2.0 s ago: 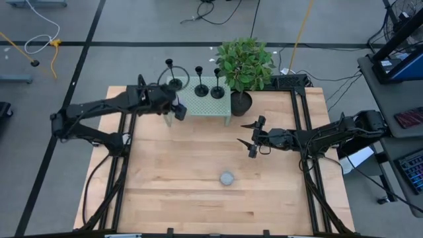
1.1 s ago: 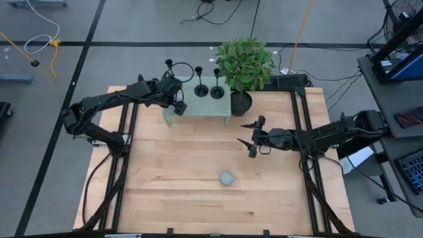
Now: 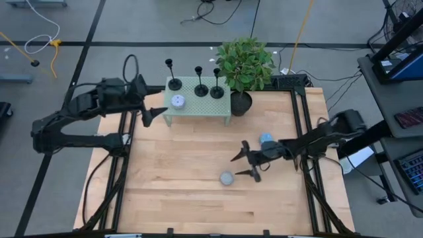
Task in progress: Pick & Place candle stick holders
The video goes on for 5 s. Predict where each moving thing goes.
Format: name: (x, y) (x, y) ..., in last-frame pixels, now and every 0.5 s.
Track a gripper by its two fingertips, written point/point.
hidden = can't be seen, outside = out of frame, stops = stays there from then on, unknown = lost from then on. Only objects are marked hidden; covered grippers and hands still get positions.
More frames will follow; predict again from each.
gray candle tin: (227, 178) (227, 178) (227, 178) (227, 178) (226, 176) (224, 170) (210, 143) (201, 114) (201, 103) stops
robot's left gripper: (162, 92)/(168, 108) (159, 90)/(166, 106) (168, 98)/(173, 115) (180, 114)/(183, 132) stops
robot's right gripper: (234, 173)/(230, 161) (222, 183)/(218, 171) (222, 184)/(218, 172) (225, 185)/(221, 170) (223, 185)/(219, 170) (222, 181)/(218, 170) (206, 151)/(206, 139) (192, 112)/(199, 101) (194, 107)/(201, 98) (192, 108)/(200, 98) (193, 105)/(201, 94)

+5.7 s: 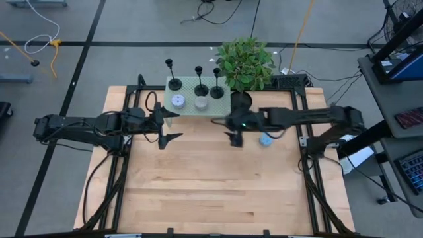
blue candle tin: (266, 139) (266, 139) (266, 139) (266, 138) (265, 139) (265, 140) (259, 136) (241, 126) (223, 112) (219, 106) (219, 104)
robot's right gripper: (224, 130)/(226, 116) (251, 139)/(256, 126) (260, 141)/(266, 130) (262, 138)/(269, 129) (262, 144)/(269, 134) (259, 143)/(266, 133) (254, 141)/(260, 133) (232, 128)/(238, 117) (212, 111)/(220, 101) (211, 106)/(218, 96) (209, 104)/(218, 92)

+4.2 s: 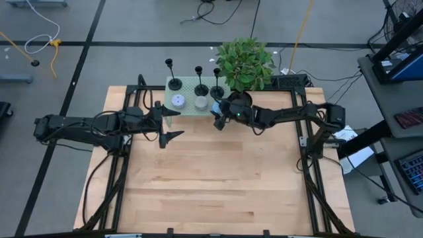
robot's left gripper: (181, 114)/(184, 131) (181, 114)/(184, 131) (180, 113)/(184, 131) (167, 103)/(174, 120) (155, 105)/(162, 122) (160, 111)/(166, 127) (163, 116)/(168, 133) (166, 122)/(169, 139) stops
robot's right gripper: (210, 110)/(217, 100) (211, 105)/(219, 94) (209, 102)/(218, 91) (223, 116)/(228, 103) (251, 120)/(251, 120) (261, 129)/(261, 129) (266, 136)/(266, 136) (265, 146)/(265, 146) (264, 139)/(264, 139) stops

